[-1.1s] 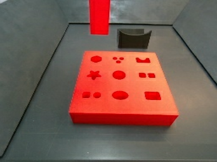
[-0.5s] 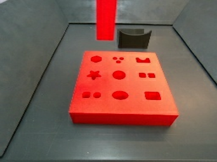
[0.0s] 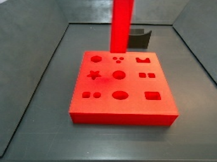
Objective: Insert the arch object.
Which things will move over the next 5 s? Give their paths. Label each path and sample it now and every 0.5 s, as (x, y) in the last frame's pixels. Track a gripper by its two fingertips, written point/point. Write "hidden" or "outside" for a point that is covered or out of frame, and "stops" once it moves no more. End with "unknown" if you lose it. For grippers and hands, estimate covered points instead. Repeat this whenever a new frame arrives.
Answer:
red arch peg: (122, 21) (133, 23) (145, 25) (155, 29) (155, 31) (152, 34) (149, 34) (149, 34) (149, 33) stops
gripper: outside (147, 7)/(129, 7) (159, 6)/(142, 6) (168, 16)/(152, 16) (166, 17)/(151, 17) (161, 20)/(146, 20) (159, 20)/(144, 20) (159, 19)/(145, 18) (159, 19)/(145, 18) (160, 17)/(145, 17) (160, 17)/(145, 16)

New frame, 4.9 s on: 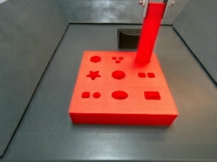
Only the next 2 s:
red arch peg: (150, 32) (150, 33) (149, 34) (147, 37) (144, 48)
gripper: (160, 17)/(145, 16) (160, 17)/(145, 17) (160, 20)/(144, 19) (158, 22)/(143, 21) (152, 40)/(139, 39)

